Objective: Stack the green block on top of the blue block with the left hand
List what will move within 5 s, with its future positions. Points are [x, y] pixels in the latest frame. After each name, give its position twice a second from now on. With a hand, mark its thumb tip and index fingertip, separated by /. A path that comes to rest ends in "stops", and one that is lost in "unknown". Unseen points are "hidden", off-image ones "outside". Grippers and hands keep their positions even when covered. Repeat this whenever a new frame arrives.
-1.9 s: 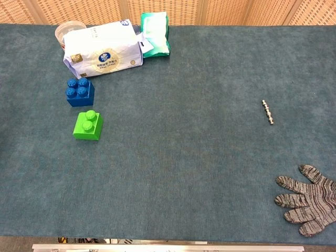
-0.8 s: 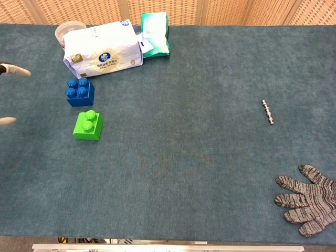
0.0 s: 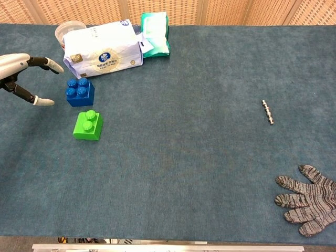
blue block: [80, 93] [80, 93] [81, 93] [83, 98] [81, 100] stops
green block: [88, 125] [88, 125] [88, 125] [88, 125] [88, 125] [88, 125] [88, 125] [88, 125] [87, 128] [80, 136] [68, 141]
left robot hand: [54, 103]/[64, 71] [62, 99]/[69, 72] [74, 102]/[81, 77] [82, 109]/[91, 84] [78, 108]/[88, 82] [68, 117]/[85, 84] [86, 144]/[110, 109] [98, 144]/[120, 111] [91, 153]/[114, 122] [78, 162]/[103, 131] [64, 166]/[88, 135]

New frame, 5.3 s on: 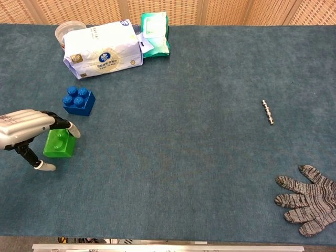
green block: [60, 143] [59, 146] [59, 146] [59, 142] [59, 137] [57, 133] [54, 118] [62, 99] [77, 90] stops
left robot hand: [56, 168]/[79, 137] [61, 161]/[81, 130] [55, 159]/[74, 128] [55, 154]/[69, 128] [54, 150]/[66, 124] [55, 146]/[65, 120] [52, 130]/[60, 104] [61, 111]/[67, 85] [77, 100]/[81, 75] stops

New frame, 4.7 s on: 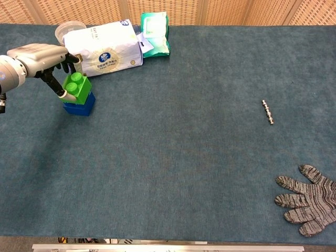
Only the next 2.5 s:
left robot hand: [76, 99]/[81, 75] [74, 100]/[80, 76] [75, 103]/[81, 79] [76, 105]/[82, 80] [74, 103]/[84, 77] [61, 92]/[68, 54]

